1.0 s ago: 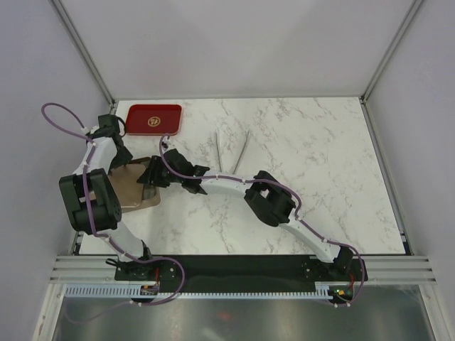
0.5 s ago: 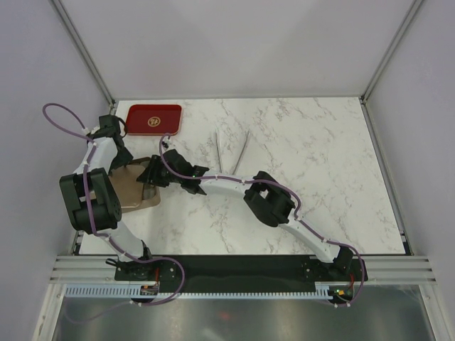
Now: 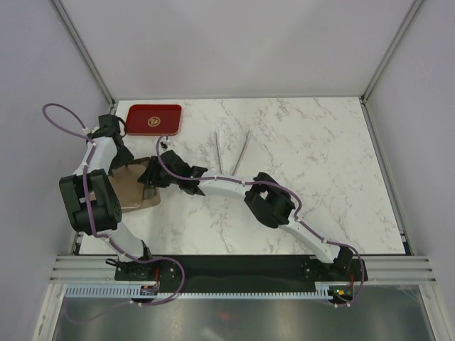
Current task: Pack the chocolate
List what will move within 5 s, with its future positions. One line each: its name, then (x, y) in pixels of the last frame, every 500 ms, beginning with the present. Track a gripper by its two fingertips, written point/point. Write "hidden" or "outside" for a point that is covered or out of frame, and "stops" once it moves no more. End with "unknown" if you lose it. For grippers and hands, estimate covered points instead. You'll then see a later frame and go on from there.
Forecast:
tan metal box lid: (121, 188) (120, 188) (119, 188) (119, 187) (118, 186) (117, 185) (120, 184) (123, 183) (129, 181) stops
robot's left gripper: (112, 174)/(125, 165) (111, 174)/(125, 165) (112, 174)/(125, 165) (112, 174)/(125, 165) (111, 174)/(125, 165) (112, 174)/(125, 165) (111, 173)/(125, 164) (106, 161)/(120, 151) (106, 161)/(120, 151) (111, 169)/(125, 159) (113, 172)/(127, 162)
robot's right gripper: (140, 180)/(148, 181) (140, 182)/(148, 183) (138, 183)/(145, 185) (138, 182)/(144, 184) (137, 182)/(144, 184) (141, 181)/(143, 182) (143, 178)/(145, 179) (147, 176)/(149, 177) (153, 171)/(155, 172) (155, 172)/(157, 172) (162, 166)/(166, 168)

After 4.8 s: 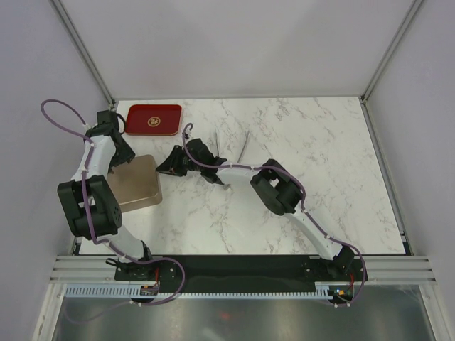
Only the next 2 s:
robot's left gripper: (113, 172)/(127, 162) (113, 172)/(127, 163) (108, 186)/(122, 176) (106, 179)/(119, 167) (171, 144)/(192, 138)
robot's right gripper: (159, 169)/(162, 170) (163, 169)/(168, 171) (165, 167)/(169, 168) (171, 172)/(176, 172) (203, 161)/(223, 158)

